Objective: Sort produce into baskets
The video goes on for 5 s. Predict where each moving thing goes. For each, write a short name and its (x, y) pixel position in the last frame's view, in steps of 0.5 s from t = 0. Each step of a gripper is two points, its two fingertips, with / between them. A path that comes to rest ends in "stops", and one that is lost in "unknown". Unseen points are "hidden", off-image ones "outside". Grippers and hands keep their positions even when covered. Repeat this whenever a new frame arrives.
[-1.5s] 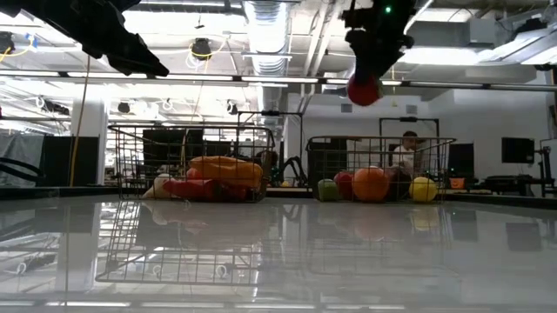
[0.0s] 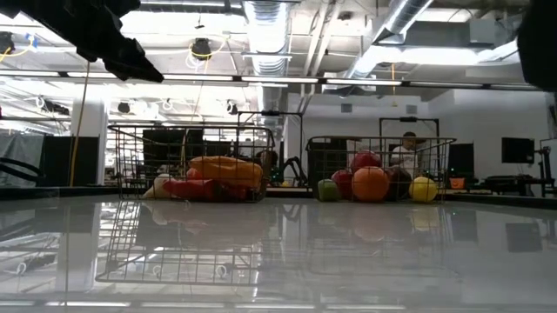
yellow lemon: hidden hidden (472, 131) (394, 102) (371, 142) (355, 168) (339, 182) stops
robot's left gripper: (163, 77)/(154, 68) (160, 83)/(151, 74) (167, 71)/(159, 62) (144, 24)/(137, 11) (132, 31)/(124, 16) (142, 42)/(133, 28) (142, 54)/(132, 40) (146, 70)/(140, 60) (146, 72)/(140, 60) (146, 76)/(140, 66) (146, 77)/(140, 66)
robot's right gripper: outside outside outside/(538, 146) (376, 93)/(386, 88) (362, 109)/(379, 107) (375, 98)/(395, 108) (397, 92)/(411, 111) (423, 97)/(425, 117) (420, 89)/(420, 106) (422, 116)/(424, 130) (422, 118)/(425, 132)

